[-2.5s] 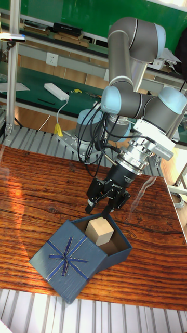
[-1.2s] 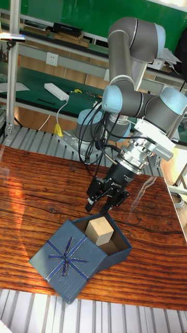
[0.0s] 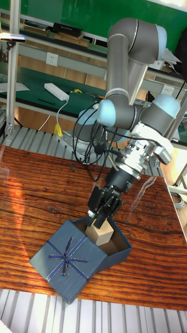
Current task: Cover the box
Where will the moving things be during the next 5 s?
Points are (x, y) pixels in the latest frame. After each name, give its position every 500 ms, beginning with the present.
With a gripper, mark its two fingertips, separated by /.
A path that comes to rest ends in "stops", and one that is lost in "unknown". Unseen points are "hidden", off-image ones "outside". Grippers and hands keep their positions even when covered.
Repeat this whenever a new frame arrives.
black two-finger gripper: (87, 224)/(97, 227) (84, 228)/(93, 230) (80, 231)/(90, 233) (80, 232)/(90, 233) (80, 232)/(89, 233) (81, 231)/(90, 233) (81, 232)/(91, 234) (82, 234)/(90, 236) (82, 237)/(89, 239) (82, 236)/(88, 238) (82, 234)/(87, 237)

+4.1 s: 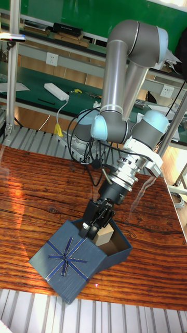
blue lid with ribbon bow: (68, 261) (68, 261) (68, 261) (67, 261) (66, 262) (65, 263) (64, 263) (64, 263) (64, 262) stops
black two-finger gripper: (82, 237)/(89, 239) (82, 235)/(88, 238) (81, 234)/(87, 237) (81, 234)/(86, 237) (81, 237)/(86, 240) (81, 240)/(86, 242) (80, 241)/(87, 243) (80, 240)/(87, 242) (80, 236)/(88, 238) (81, 232)/(89, 234) (79, 235)/(88, 236)

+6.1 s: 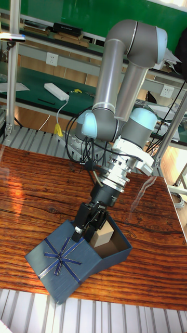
blue lid with ribbon bow: (63, 261) (64, 259) (65, 256) (66, 254) (71, 250) (75, 246) (79, 241) (79, 238) (76, 236) (72, 233) (72, 232)
blue gift box base: (99, 244) (99, 244) (99, 244) (99, 244) (99, 244) (99, 244) (98, 243) (97, 243) (96, 241) stops
black two-finger gripper: (75, 241)/(86, 241) (76, 238)/(86, 239) (77, 236)/(86, 237) (78, 234)/(86, 235) (82, 229)/(91, 230) (85, 224)/(93, 225) (88, 219)/(96, 220) (88, 216)/(95, 217) (85, 213)/(92, 214) (83, 211)/(90, 212) (83, 209)/(89, 211)

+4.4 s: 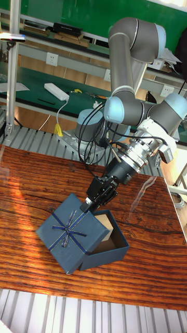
blue lid with ribbon bow: (72, 233) (72, 233) (72, 231) (75, 226) (80, 220) (90, 223) (90, 223) (88, 222) (89, 221) (94, 222) (97, 221)
blue gift box base: (96, 240) (96, 240) (96, 240) (96, 240) (96, 240) (96, 240) (95, 239) (94, 238) (95, 235) (98, 232) (102, 231)
black two-finger gripper: (83, 211)/(90, 212) (83, 210)/(89, 211) (84, 208)/(89, 210) (86, 204)/(93, 206) (91, 199)/(98, 203) (101, 201)/(109, 204) (102, 201)/(110, 204) (100, 200)/(108, 204) (101, 201)/(109, 204) (104, 201)/(113, 205) (109, 201)/(118, 205)

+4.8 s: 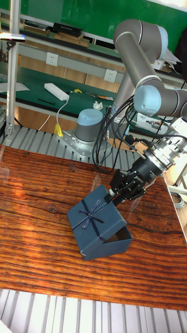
blue lid with ribbon bow: (96, 220) (99, 222) (102, 223) stops
blue gift box base: (100, 231) (105, 230) (110, 229) stops
black two-finger gripper: (106, 201)/(115, 205) (114, 200)/(123, 205) (121, 200)/(131, 205) (116, 201)/(124, 205) (109, 202)/(115, 205) (103, 203)/(105, 205) (94, 208)/(97, 209) (87, 210)/(89, 211) (81, 207)/(83, 208) (75, 206)/(78, 207) (71, 212)/(73, 213)

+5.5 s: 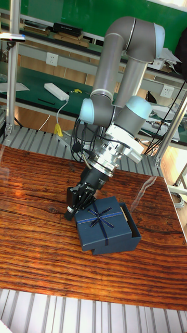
blue lid with ribbon bow: (102, 223) (102, 223) (102, 223) (102, 223) (102, 223) (105, 223) (110, 222) (113, 221) (116, 220) (118, 220) (118, 220)
blue gift box base: (110, 229) (110, 229) (110, 229) (110, 229) (110, 229) (110, 229) (110, 229) (112, 229) (115, 228) (116, 227) (116, 227)
black two-finger gripper: (67, 218)/(69, 219) (67, 221)/(70, 222) (68, 224)/(70, 225) (68, 226)/(71, 227) (71, 225)/(74, 226) (75, 223)/(78, 224) (80, 220)/(82, 220) (84, 217)/(86, 217) (87, 214)/(90, 214) (92, 210)/(95, 211) (100, 206)/(103, 206)

